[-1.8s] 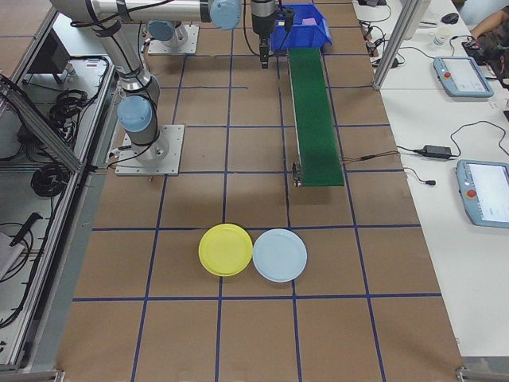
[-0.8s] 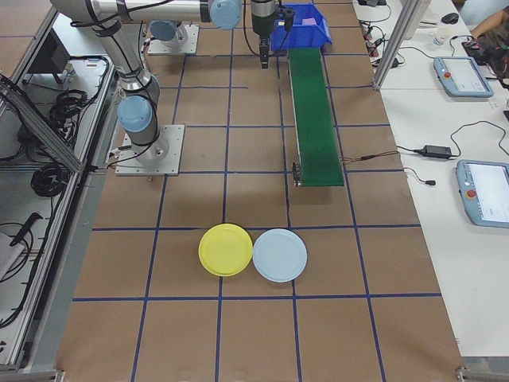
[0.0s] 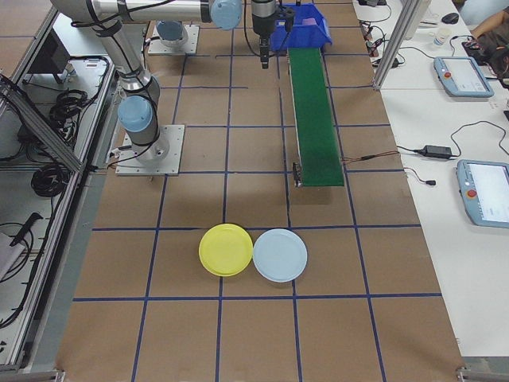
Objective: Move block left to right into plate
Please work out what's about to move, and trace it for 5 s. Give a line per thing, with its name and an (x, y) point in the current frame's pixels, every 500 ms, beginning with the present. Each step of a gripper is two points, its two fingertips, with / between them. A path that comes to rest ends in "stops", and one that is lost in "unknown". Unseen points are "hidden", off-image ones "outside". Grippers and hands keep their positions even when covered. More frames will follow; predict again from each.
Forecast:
purple block: (309, 24) (309, 24) (309, 24) (310, 22) (310, 19) (310, 17) (309, 15) (301, 39) (302, 48) (304, 56) (305, 61)
robot's left gripper: outside/(301, 8) (310, 10)/(311, 20) (310, 17)/(312, 27) (311, 23)/(312, 32) (313, 30)/(313, 34) (314, 20)/(314, 24) (313, 16)/(312, 20) (305, 42)/(304, 47) (306, 44)/(304, 55) (312, 27)/(310, 38) (306, 5)/(305, 16)

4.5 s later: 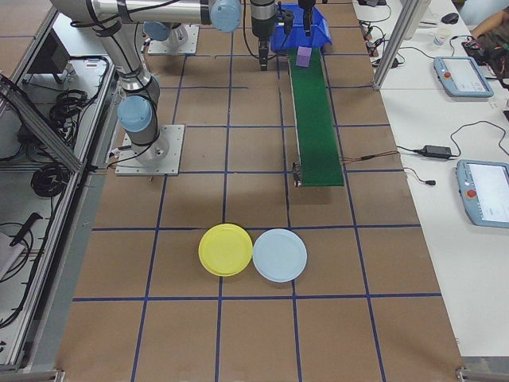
purple block: (304, 56) (305, 61) (306, 66) (307, 71) (309, 76) (311, 82) (313, 87) (314, 92) (315, 98) (316, 103) (311, 126)
robot's left gripper: (312, 26)/(310, 38) (306, 5)/(305, 16) (295, 15)/(293, 24) (290, 22)/(288, 31) (288, 29)/(287, 36) (289, 32)/(289, 35) (303, 16)/(303, 20) (316, 15)/(316, 19) (308, 49)/(308, 53) (305, 48)/(303, 59) (309, 29)/(308, 40)
robot's right gripper: (266, 54)/(265, 70) (265, 57)/(264, 73) (281, 62)/(282, 78) (306, 65)/(307, 84) (315, 68)/(314, 87) (318, 74)/(317, 93) (320, 77)/(318, 97) (318, 81)/(315, 100) (313, 90)/(312, 100) (315, 97)/(314, 103) (321, 113)/(323, 119)

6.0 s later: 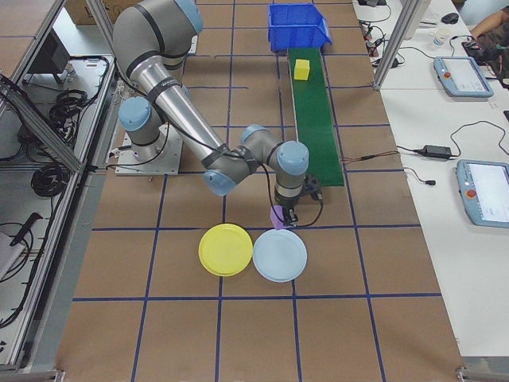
purple block: (281, 217) (282, 228) (283, 238) (284, 246) stops
yellow block: (301, 69) (302, 74) (303, 79) (304, 84) (305, 89) (306, 95) (306, 100) (307, 106) (307, 113) (307, 118) (308, 124)
robot's right gripper: (285, 212)/(288, 219) (279, 228)/(286, 251) (280, 228)/(288, 251) (293, 187)/(300, 209) (310, 127)/(314, 147) (316, 100)/(316, 120) (314, 97)/(313, 116) (312, 100)/(311, 119) (313, 101)/(312, 120) (313, 117)/(313, 126) (312, 125)/(315, 132)

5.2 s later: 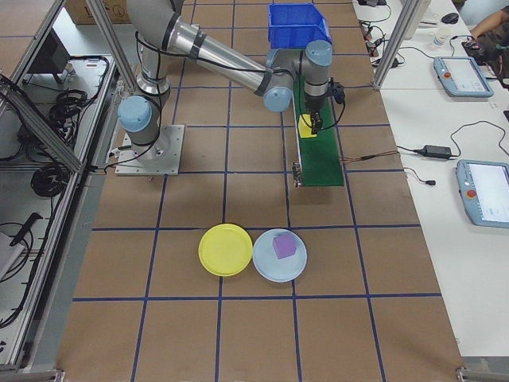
yellow block: (308, 126) (284, 162) (242, 206) (223, 229) (223, 235) (224, 240) stops
robot's right gripper: (308, 132)/(311, 139) (274, 181)/(276, 191) (236, 218)/(236, 230) (223, 225)/(221, 247) (230, 228)/(228, 253) (248, 211)/(248, 235) (277, 152)/(279, 173) (286, 86)/(288, 103) (285, 54)/(285, 70) stops

